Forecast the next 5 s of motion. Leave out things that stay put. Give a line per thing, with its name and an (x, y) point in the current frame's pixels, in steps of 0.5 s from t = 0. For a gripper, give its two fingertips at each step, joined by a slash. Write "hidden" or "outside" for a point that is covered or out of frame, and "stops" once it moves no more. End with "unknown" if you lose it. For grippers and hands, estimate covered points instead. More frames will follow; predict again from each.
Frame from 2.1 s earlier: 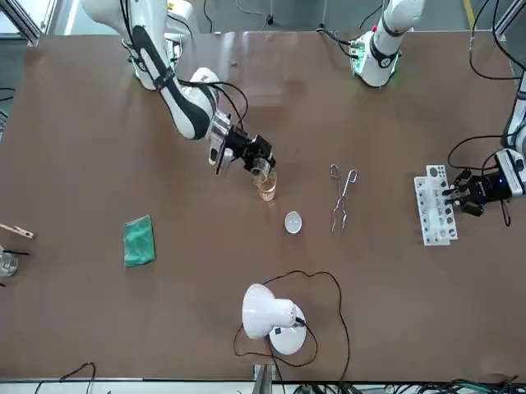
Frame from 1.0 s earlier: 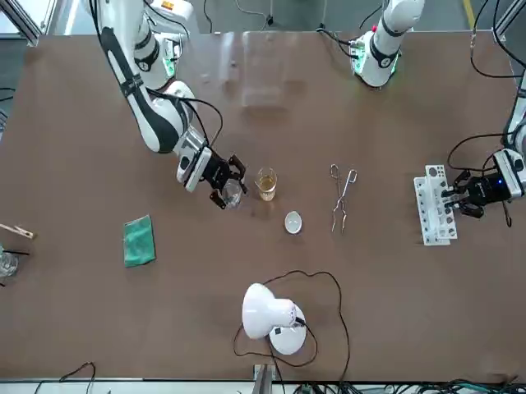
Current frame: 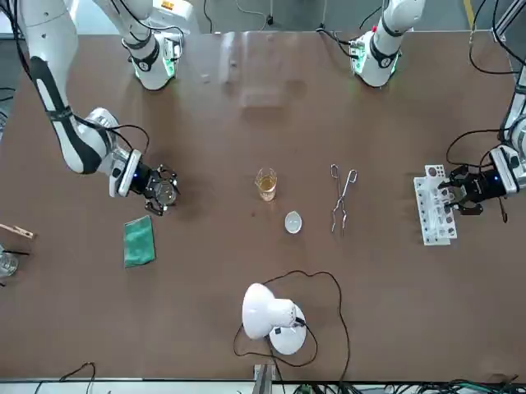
empty clear glass beaker: (166, 193) (152, 189) (139, 185) (128, 181) (130, 178) (131, 175) stops
left gripper: (178, 192)/(165, 209) (165, 188)/(153, 205) (152, 184)/(142, 201) (142, 180)/(133, 197) (143, 178)/(137, 194) (144, 174)/(140, 187) (145, 171)/(142, 184) (145, 168)/(143, 185) (144, 165)/(142, 189) (143, 163)/(141, 192) (140, 163)/(137, 193)
right gripper: (438, 186)/(445, 206) (454, 178)/(464, 204) (471, 169)/(484, 201) (481, 162)/(497, 201) (464, 165)/(484, 206) (452, 171)/(478, 208) (450, 166)/(481, 199) (451, 156)/(486, 181) (452, 152)/(489, 171) (456, 154)/(496, 168) (460, 157)/(502, 165)

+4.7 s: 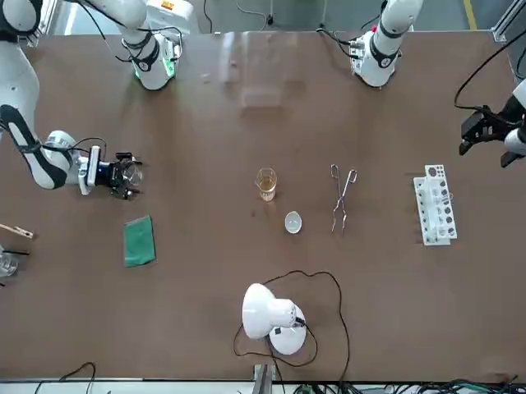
left gripper: (142, 163)/(140, 192) (139, 163)/(136, 193) (136, 162)/(134, 191) (138, 159)/(136, 189) (137, 154)/(136, 184) (133, 152)/(132, 184) (131, 152)/(131, 186) (131, 155)/(129, 193) (135, 158)/(128, 193) (141, 159)/(124, 185) (133, 155)/(108, 171)
right gripper: (460, 154)/(502, 167) (458, 158)/(500, 164) (454, 158)/(495, 165) (452, 158)/(493, 165) (448, 159)/(489, 163) (449, 159)/(490, 163) (449, 158)/(489, 160) (451, 158)/(491, 159) (450, 157)/(490, 157) stops

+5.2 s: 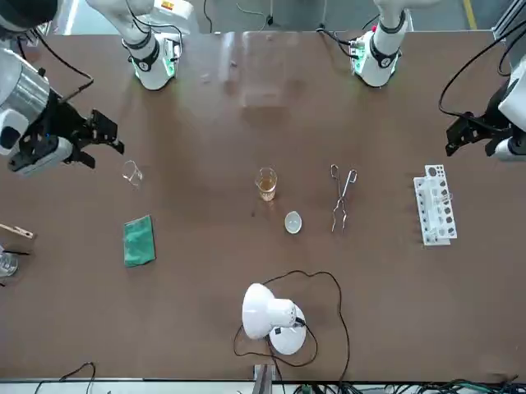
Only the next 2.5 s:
left gripper: (123, 152)/(95, 166) (75, 144)/(39, 153) (60, 149)/(24, 150) (53, 153)/(16, 148) (57, 154)/(20, 150) (59, 154)/(22, 151)

